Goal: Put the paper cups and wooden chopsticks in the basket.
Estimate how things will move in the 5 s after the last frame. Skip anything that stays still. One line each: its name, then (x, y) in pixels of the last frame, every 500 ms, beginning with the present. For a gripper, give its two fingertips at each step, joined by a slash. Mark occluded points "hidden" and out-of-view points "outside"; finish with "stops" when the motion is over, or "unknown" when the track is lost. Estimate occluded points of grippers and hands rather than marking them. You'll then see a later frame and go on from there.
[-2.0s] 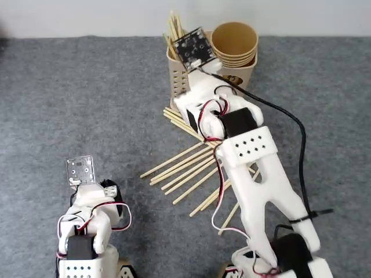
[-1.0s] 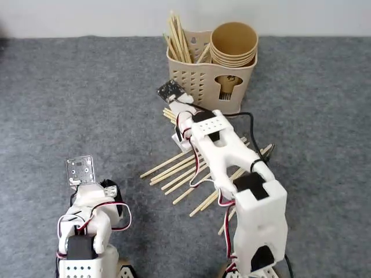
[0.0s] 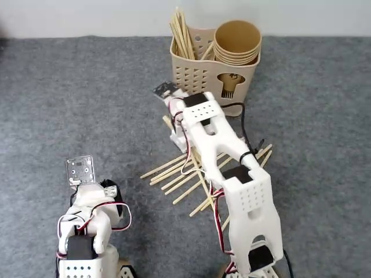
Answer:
wooden chopstick: (191, 155) (164, 148) (161, 147) (159, 146) (157, 146) (158, 154) stops
wooden chopstick: (197, 163) (167, 149) (164, 148) (161, 147) (159, 148) (160, 155) (161, 156) (163, 156) (164, 156) (168, 157) (171, 157)
wooden chopstick: (192, 155) (164, 151) (161, 148) (158, 146) (156, 145) (158, 152) (159, 154) (158, 158) (156, 163) (155, 166) (155, 167)
right gripper: (183, 142)/(187, 140) (161, 146)/(165, 143) (158, 145)/(162, 142) (155, 144)/(159, 141) (152, 145)/(157, 142) (149, 152)/(157, 146) (152, 152)/(157, 149) (153, 154)/(159, 150) (153, 156)/(161, 150) (154, 156)/(161, 151) (157, 155)/(161, 152)

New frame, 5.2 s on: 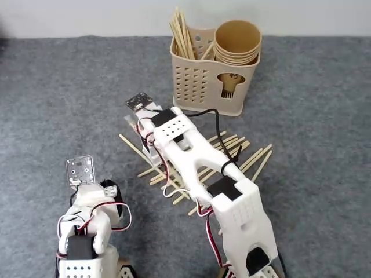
wooden chopstick: (159, 153) (158, 145) (157, 78) (192, 28) (189, 38) (201, 49) (208, 53) stops
wooden chopstick: (173, 158) (175, 158) (175, 158) (175, 158) (175, 158) (175, 158) (175, 158) (175, 158) (173, 158) (164, 161) (161, 163)
right gripper: (158, 155)/(161, 152) (158, 149)/(161, 147) (162, 94)/(166, 93) (185, 2)/(191, 1) (184, 12)/(195, 8) (185, 44)/(199, 40) (173, 104)/(186, 100) (157, 152)/(168, 144) (149, 164)/(162, 155) (150, 162)/(158, 157) (153, 157)/(157, 155)

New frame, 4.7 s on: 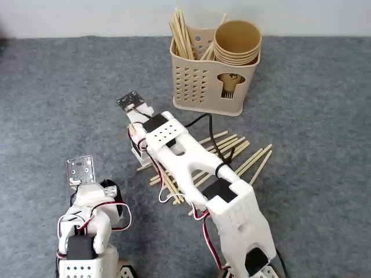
wooden chopstick: (159, 163) (162, 163) (158, 125) (172, 38) (184, 36) (188, 45) (188, 52) (188, 52) (188, 52) (188, 52) hidden
wooden chopstick: (155, 164) (157, 171) (157, 171) (157, 171) (157, 171) (157, 171) (157, 171) (157, 171) (157, 169) (159, 142) (174, 69)
right gripper: (152, 160)/(157, 158) (154, 155)/(158, 153) (156, 125)/(160, 123) (163, 21)/(170, 19) (178, 6)/(187, 5) (174, 33)/(186, 31) (155, 105)/(168, 100) (148, 152)/(159, 146) (149, 163)/(156, 159) (152, 136)/(156, 133) (163, 47)/(169, 45)

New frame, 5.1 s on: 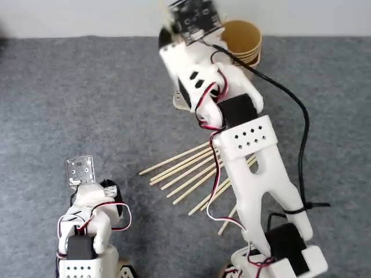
wooden chopstick: (177, 53) (192, 30) (190, 46) (189, 52) stops
left gripper: (104, 183)/(109, 183) (104, 183)/(109, 183) (104, 183)/(109, 183) (104, 183)/(109, 183) (106, 183)/(110, 183) (116, 184)/(120, 185) (134, 182)/(139, 184) (136, 162)/(143, 165) (134, 145)/(143, 150) (157, 142)/(165, 150) (178, 148)/(184, 157)
right gripper: (165, 27)/(172, 25) (180, 0)/(191, 0) (180, 23)/(192, 21) (190, 68)/(201, 66) (237, 118)/(248, 120) (277, 160)/(284, 162) (281, 168)/(286, 169) (276, 171)/(281, 171) (271, 173)/(275, 173) stops

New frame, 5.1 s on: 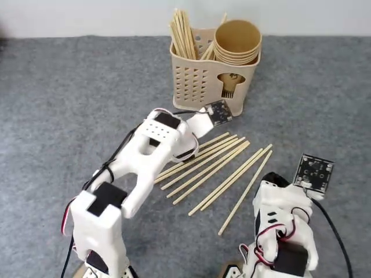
wooden chopstick: (184, 153) (184, 153) (187, 153) (190, 131) (189, 84) (187, 28) (195, 35) (200, 46) (207, 49) (209, 47) (209, 47)
left gripper: (182, 149)/(188, 159) (186, 149)/(191, 159) (193, 149)/(195, 153) (195, 126)/(197, 130) (190, 72)/(194, 75) (182, 4)/(186, 5) (188, 0)/(194, 0) (181, 0)/(193, 0) (172, 11)/(187, 11) (162, 64)/(179, 66) (175, 97)/(187, 101)
right gripper: (270, 173)/(274, 173) (265, 172)/(270, 172) (264, 171)/(269, 171) (264, 171)/(269, 171) stops

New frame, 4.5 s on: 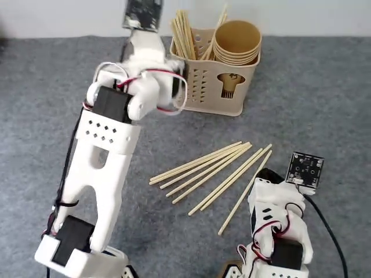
wooden chopstick: (196, 161) (196, 161) (196, 160) (195, 160) (194, 161) (194, 146) (196, 105) (189, 64) (187, 46) (185, 28) (178, 31)
wooden chopstick: (196, 164) (196, 164) (196, 163) (195, 163) (195, 164) (195, 148) (198, 107) (191, 66) (181, 96) (170, 126) (170, 126)
wooden chopstick: (204, 165) (204, 164) (203, 163) (202, 163) (197, 167) (194, 169) stops
left gripper: (162, 64)/(179, 66) (175, 97)/(187, 101) (187, 129)/(196, 136) (197, 156)/(203, 163) (199, 156)/(203, 161) (198, 142)/(201, 145) (192, 107)/(197, 109) (187, 71)/(192, 72) (181, 35)/(186, 36) (175, 0)/(180, 0) (168, 6)/(173, 5)

